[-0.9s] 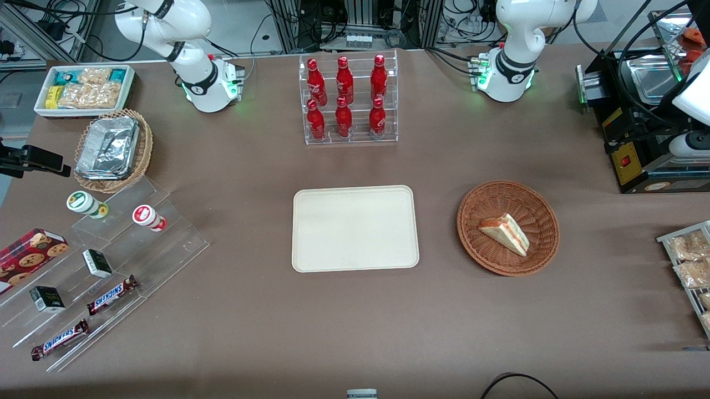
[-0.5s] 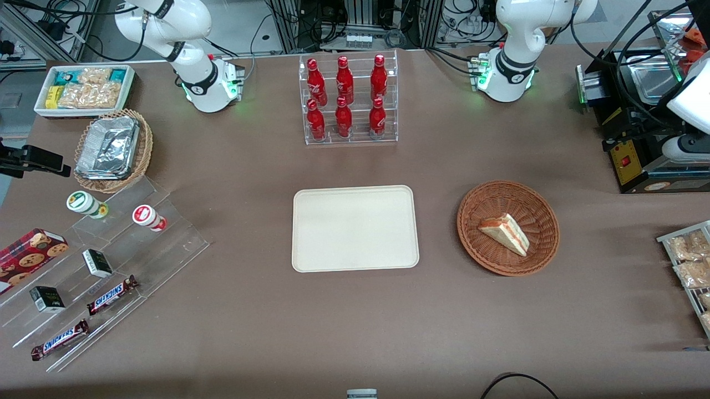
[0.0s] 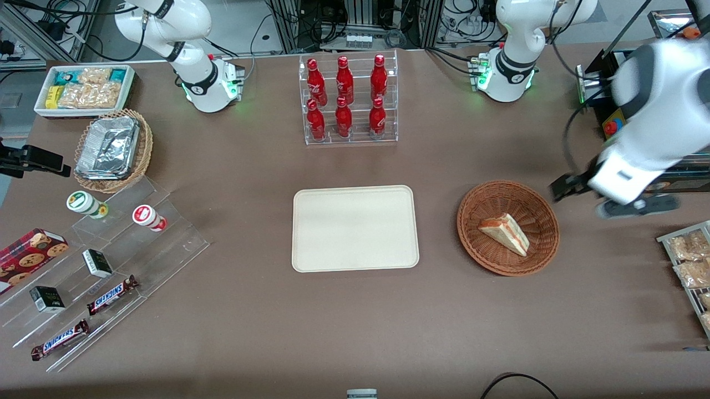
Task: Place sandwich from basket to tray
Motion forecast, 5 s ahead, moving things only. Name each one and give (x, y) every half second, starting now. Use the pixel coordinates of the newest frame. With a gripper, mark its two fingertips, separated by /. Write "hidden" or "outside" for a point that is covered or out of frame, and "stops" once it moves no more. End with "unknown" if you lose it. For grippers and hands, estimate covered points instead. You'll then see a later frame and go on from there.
triangular sandwich: (505, 233) (505, 233) (504, 232) (499, 229) (493, 227) (454, 222) (386, 214) (359, 223) (352, 224) stops
gripper: (557, 198)/(596, 193) (514, 224)/(538, 206) (496, 233)/(515, 214) (498, 233)/(509, 222) (514, 226)/(520, 221) (450, 203)/(456, 201) (380, 191)/(385, 191) (358, 206)/(363, 207) (349, 211)/(354, 212) (343, 213)/(357, 214) (351, 205)/(386, 203)

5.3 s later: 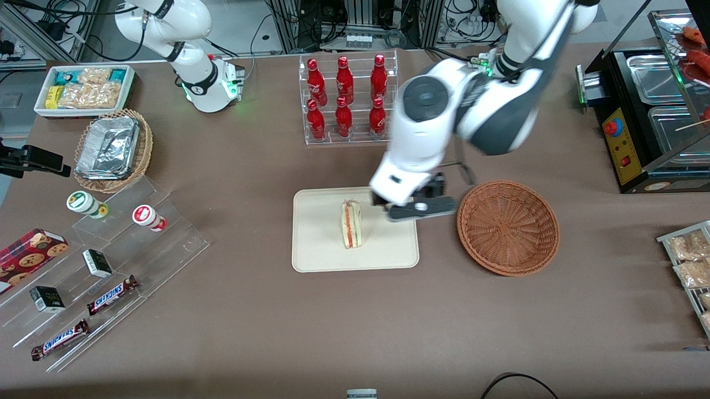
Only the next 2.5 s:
gripper: (389, 208)/(426, 202) (479, 208)/(519, 198) (543, 192)/(586, 185) (568, 171)/(612, 166) (584, 160)/(628, 156) (601, 167)/(647, 165)

